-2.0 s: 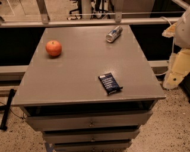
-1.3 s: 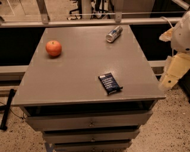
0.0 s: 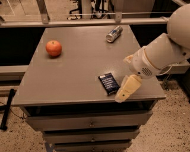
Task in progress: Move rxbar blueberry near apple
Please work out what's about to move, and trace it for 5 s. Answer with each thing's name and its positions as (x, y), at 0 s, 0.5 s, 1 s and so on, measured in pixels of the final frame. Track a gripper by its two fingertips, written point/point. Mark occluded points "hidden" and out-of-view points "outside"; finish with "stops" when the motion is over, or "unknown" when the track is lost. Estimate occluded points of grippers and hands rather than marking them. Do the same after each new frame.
dark blue rxbar: (110, 84) (110, 84) (110, 84) (110, 86) (109, 92) (110, 91) (113, 85) stops
robot gripper: (118, 100)/(124, 60) (112, 105)/(119, 65) (108, 107)/(114, 70) (106, 105)/(110, 76) (105, 95)/(107, 84) (106, 94)/(108, 84) (107, 89)/(107, 85) (109, 85)/(110, 81) (114, 80)/(114, 76) (113, 91)/(117, 69) (114, 99)/(121, 62)

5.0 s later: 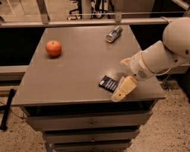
dark blue rxbar: (113, 85) (113, 85) (113, 85) (113, 85) (111, 86) (109, 76) (109, 68) (103, 63) (95, 56) (87, 52) (79, 52)
robot gripper: (114, 99)/(121, 62) (113, 100)/(119, 67) (110, 94)/(115, 77) (111, 90)/(113, 78) (110, 91)/(112, 79) (108, 81)/(110, 68) (108, 73)/(109, 61) (102, 68)/(104, 56) (95, 61)/(96, 50) (87, 56)/(88, 46) (79, 56)/(80, 46)

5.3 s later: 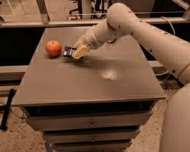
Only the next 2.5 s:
dark blue rxbar: (74, 53) (70, 55) stops
robot gripper: (73, 56)/(74, 47) (70, 58)/(70, 48) (68, 59)/(69, 47) (70, 60)/(72, 44) (78, 61)/(83, 40) (86, 62)/(94, 35)

